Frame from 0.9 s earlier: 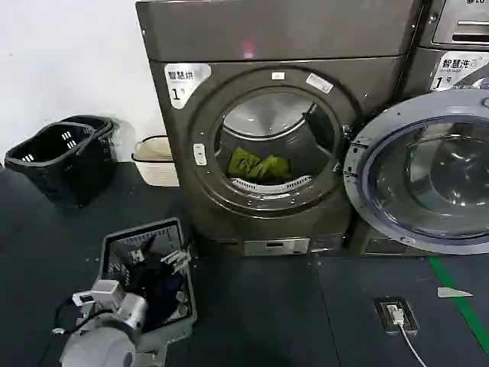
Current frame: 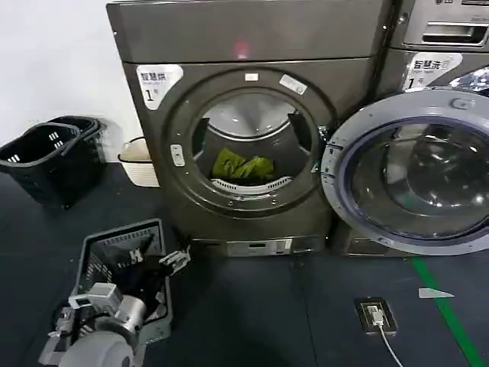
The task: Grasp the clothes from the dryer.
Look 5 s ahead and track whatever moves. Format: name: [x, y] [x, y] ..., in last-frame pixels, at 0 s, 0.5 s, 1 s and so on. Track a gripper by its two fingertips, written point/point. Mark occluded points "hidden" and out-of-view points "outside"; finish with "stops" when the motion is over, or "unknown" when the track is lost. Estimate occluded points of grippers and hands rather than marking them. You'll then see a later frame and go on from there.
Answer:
olive green garment: [242, 167] [229, 167] [217, 167] [210, 168] [209, 171] [206, 175] [202, 185] [197, 195] [193, 204] [192, 213] [192, 213]
black two-finger gripper: [153, 234]/[190, 237] [152, 234]/[191, 235] [151, 234]/[190, 235] [151, 233]/[190, 234] [147, 231]/[186, 232] [143, 231]/[182, 232] [140, 231]/[180, 232] [139, 231]/[178, 232] [138, 231]/[177, 232] [139, 227]/[179, 229] [155, 207]/[192, 209]

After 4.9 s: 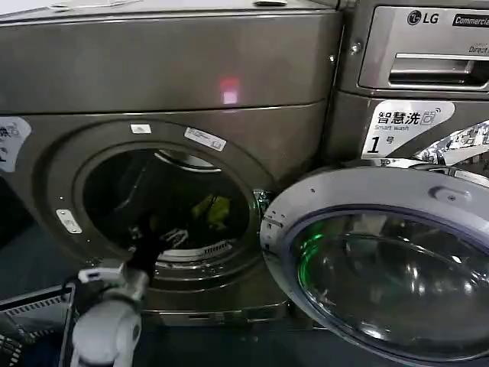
olive green garment: [192, 213] [192, 213] [192, 213] [192, 213] [193, 213] [195, 213] [198, 213] [205, 209] [213, 205] [214, 199] [203, 197]
black two-finger gripper: [149, 212]/[187, 214] [178, 186]/[210, 188] [199, 177]/[225, 186] [205, 194]/[219, 213] [204, 203]/[208, 221] [207, 204]/[209, 217] [209, 206]/[211, 213] [211, 196]/[213, 201] [212, 184]/[216, 187] [205, 171]/[209, 172] [187, 164]/[192, 164]

